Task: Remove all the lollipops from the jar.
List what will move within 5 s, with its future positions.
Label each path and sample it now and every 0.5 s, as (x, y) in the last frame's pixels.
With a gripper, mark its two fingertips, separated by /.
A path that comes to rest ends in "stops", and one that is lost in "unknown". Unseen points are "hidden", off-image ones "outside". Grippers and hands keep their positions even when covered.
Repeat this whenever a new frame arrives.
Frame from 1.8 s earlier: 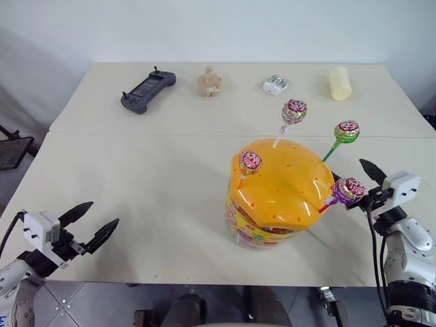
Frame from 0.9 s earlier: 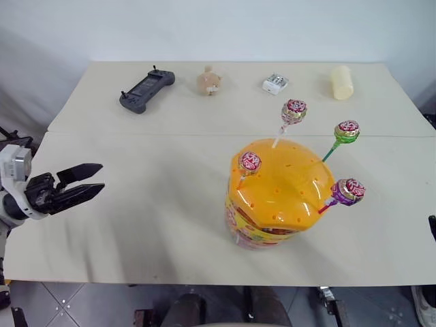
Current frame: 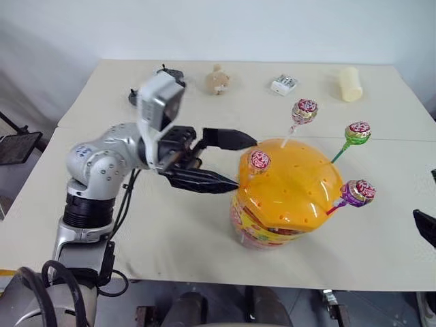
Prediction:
orange lollipop: (257, 166) (255, 167) (203, 82) (96, 170) (89, 211) (127, 213) (138, 208) stops
pink and white lollipop: (301, 119) (300, 119) (294, 117) (291, 119) (287, 119) (306, 121) (300, 120) (298, 118) (231, 43) (98, 163) (66, 219)
green lollipop: (354, 138) (352, 138) (354, 145) (345, 144) (345, 145) (359, 149) (353, 146) (351, 145) (347, 144) (353, 146) (351, 146)
purple lollipop: (354, 196) (352, 195) (339, 202) (333, 199) (329, 199) (346, 204) (340, 201) (338, 200) (334, 198) (341, 200) (338, 199)
left gripper: (258, 142)/(239, 185) (256, 170)/(261, 182) (213, 92)/(216, 96) (104, 174)/(104, 176) (88, 221)/(91, 222) (133, 142)/(131, 164) (241, 109)/(234, 142) (292, 118)/(292, 134) (239, 48)/(243, 53) (105, 165)/(107, 167) (73, 215)/(74, 218)
right gripper: (431, 171)/(414, 211) (423, 175)/(410, 228) (435, 170)/(426, 216) (401, 156)/(393, 210) (376, 172)/(371, 218) (426, 145)/(422, 186) outside outside (435, 136)/(429, 178) (382, 155)/(376, 204) (356, 180)/(359, 233)

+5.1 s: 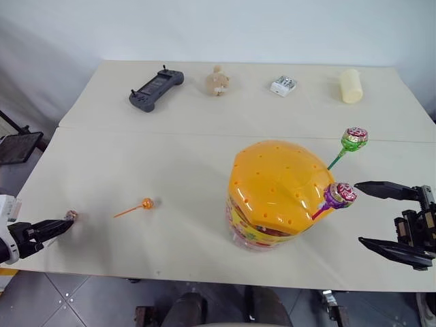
green lollipop: (350, 145) (354, 148) (340, 144) (350, 147) (395, 115) (416, 162) (407, 216) (403, 225) hidden hidden (405, 226)
purple lollipop: (337, 198) (341, 203) (328, 198) (337, 202) (351, 201) (351, 198) (351, 198) (352, 199) (351, 199) (352, 199) (403, 155)
left gripper: (72, 219)/(74, 222) (58, 159)/(72, 178) (156, 163)/(155, 202) (166, 154)/(163, 195) (173, 147)/(167, 188) (188, 163)/(179, 208) (195, 172)/(185, 219) (190, 164)/(181, 208) (185, 158)/(176, 198) (187, 156)/(177, 197) (190, 152)/(179, 193)
right gripper: (354, 185)/(358, 238) (372, 163)/(367, 210) (375, 161)/(375, 208) (342, 137)/(333, 170) (378, 104)/(372, 116) (403, 159)/(399, 162) (409, 210)/(396, 216) (396, 176)/(386, 205) (351, 165)/(350, 220) (321, 187)/(322, 225) (375, 150)/(373, 160)

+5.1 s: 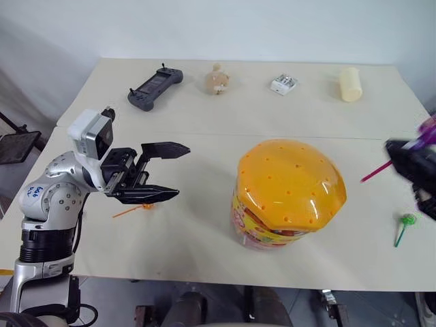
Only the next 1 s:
purple lollipop: (416, 144) hidden (421, 210)
left gripper: (190, 151)/(180, 192) (197, 156)/(186, 202) (198, 159)/(189, 204)
right gripper: (390, 140)/(386, 144) (434, 196)/(430, 198) (424, 216)/(411, 220)

